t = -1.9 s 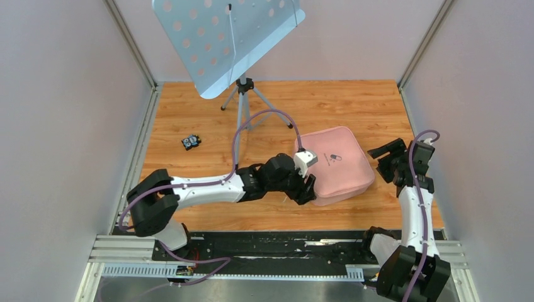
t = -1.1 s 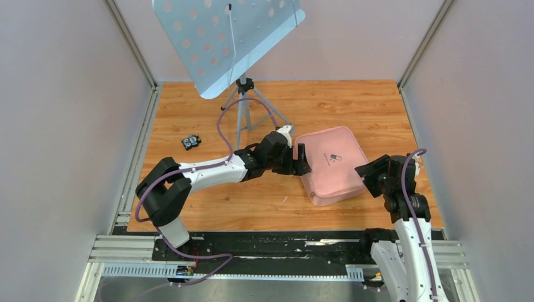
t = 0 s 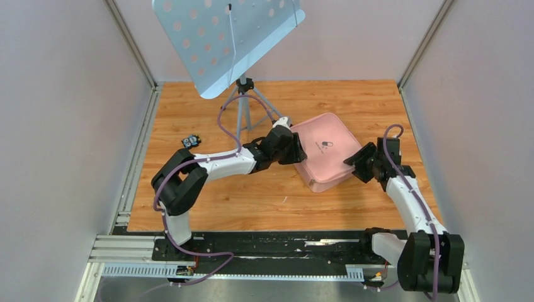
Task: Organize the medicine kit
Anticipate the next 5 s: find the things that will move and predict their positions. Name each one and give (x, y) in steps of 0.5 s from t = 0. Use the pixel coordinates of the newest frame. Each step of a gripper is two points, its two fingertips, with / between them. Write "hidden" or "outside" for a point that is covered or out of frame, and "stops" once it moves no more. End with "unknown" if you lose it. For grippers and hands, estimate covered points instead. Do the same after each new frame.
pink zippered medicine case: (326, 152) (332, 151) (331, 151) (328, 137) (330, 136) stops
robot's left gripper: (296, 158)/(307, 157) (303, 153)/(303, 153) (293, 163)/(293, 163) (288, 165)/(290, 165) (286, 139)/(302, 137) (286, 142)/(302, 140) stops
robot's right gripper: (345, 161)/(352, 170) (330, 182)/(339, 190) (350, 174)/(355, 180) (357, 151)/(360, 155) (336, 150)/(343, 155) (318, 169)/(329, 175) (320, 164)/(330, 170) (330, 161)/(339, 165) (322, 167)/(333, 171) (323, 164)/(332, 167) (329, 165)/(333, 166)

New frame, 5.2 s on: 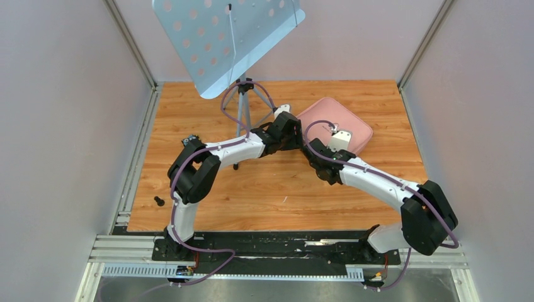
robot's left gripper: (287, 144)/(303, 142) (287, 144)/(303, 142) (287, 144)/(303, 143) (287, 145)/(302, 144) (287, 146)/(302, 144) (287, 146)/(302, 144) (291, 148)/(306, 147) (303, 136)/(319, 135) stops

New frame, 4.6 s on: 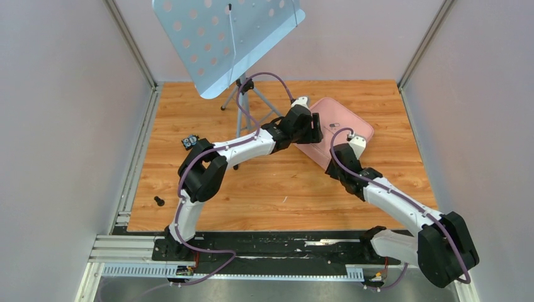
pink zippered medicine case: (334, 135) (334, 135) (335, 136) (332, 141) (330, 144) (330, 145) (330, 145) (334, 145) (338, 145) (328, 146) (321, 145)
robot's left gripper: (307, 137)/(323, 136) (307, 137)/(323, 137) (308, 138)/(323, 138) (300, 141)/(315, 143) (304, 146)/(319, 149) (290, 151)/(305, 150) (287, 152)/(302, 145) (302, 153)/(307, 149) (306, 149)/(306, 149) (296, 152)/(296, 152) (283, 152)/(283, 152)
robot's right gripper: (330, 166)/(337, 169) (333, 167)/(334, 168) (340, 168)/(341, 168) (329, 176)/(330, 176) (332, 179)/(332, 179) (335, 180)/(336, 180) (334, 180)/(335, 180) (333, 180)/(334, 180) (333, 181)/(334, 181) (333, 182)/(333, 182) (336, 178)/(337, 178)

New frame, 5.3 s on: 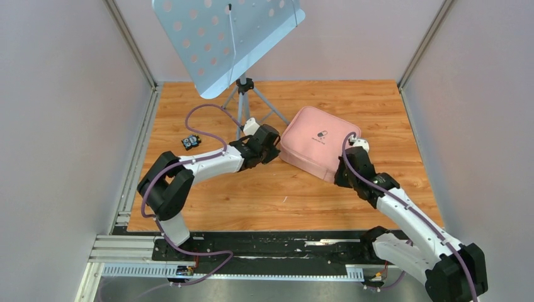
robot's left gripper: (277, 152)/(277, 152) (276, 161)/(293, 151) (303, 159)/(319, 148) (312, 169)/(322, 160) (319, 163)/(319, 163) (304, 167)/(304, 167) (300, 167)/(303, 164) (291, 168)/(307, 157) (296, 164)/(303, 160) (297, 164)/(302, 160) (301, 163)/(304, 161)
robot's right gripper: (336, 176)/(337, 176) (334, 173)/(335, 173) (331, 172)/(332, 172) (329, 173)/(330, 172) (327, 170)/(328, 170) (325, 170)/(328, 170) (310, 190)/(319, 191) (311, 185)/(320, 186) (310, 180)/(317, 180) (313, 180)/(314, 180) (319, 180)/(320, 180)

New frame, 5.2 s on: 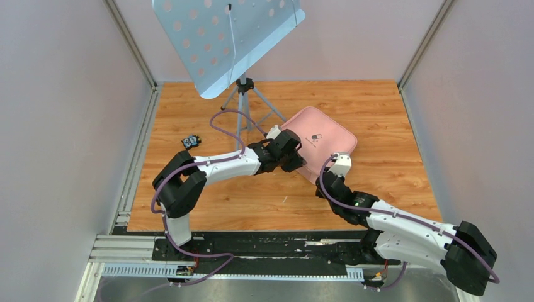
pink zippered medicine case: (316, 146) (317, 146) (318, 147) (318, 147) (318, 147) (317, 147) (312, 148) (308, 150) (303, 151) (295, 153) (293, 154)
robot's left gripper: (301, 163)/(303, 161) (288, 162)/(288, 162) (288, 172)/(301, 165) (303, 174)/(314, 167) (314, 172)/(317, 168) (313, 169)/(313, 169) (304, 169)/(304, 169) (300, 171)/(300, 171) (297, 172)/(297, 172) (280, 176)/(280, 176) (279, 175)/(279, 175)
robot's right gripper: (320, 180)/(321, 180) (329, 181)/(330, 181) (328, 181)/(329, 181) (325, 182)/(326, 182) (325, 183)/(326, 183) (326, 182)/(327, 183) (320, 182)/(321, 183) (318, 184)/(318, 184) (314, 185)/(315, 186) (330, 185)/(331, 185) (337, 163)/(353, 171)

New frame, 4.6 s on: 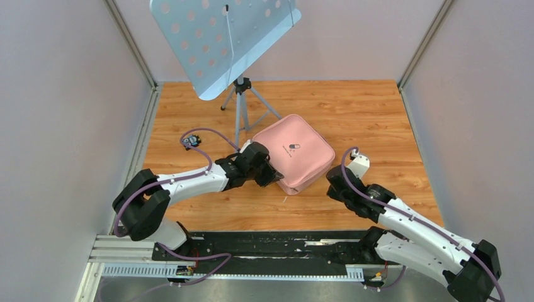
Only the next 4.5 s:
pink zippered medicine case: (293, 154) (293, 154) (312, 149) (313, 148) (312, 147) stops
robot's left gripper: (280, 176)/(280, 176) (279, 175)/(279, 175) (287, 167)/(290, 167) (276, 164)/(294, 164) (275, 163)/(295, 163) (276, 165)/(296, 165) (275, 163)/(295, 161) stops
robot's right gripper: (331, 186)/(332, 187) (340, 149)/(354, 158) (334, 149)/(346, 155) (336, 157)/(349, 168) (325, 153)/(337, 164) (328, 147)/(342, 159) (308, 178)/(323, 180) (295, 185)/(309, 185) (295, 179)/(302, 179) (296, 178)/(299, 178)

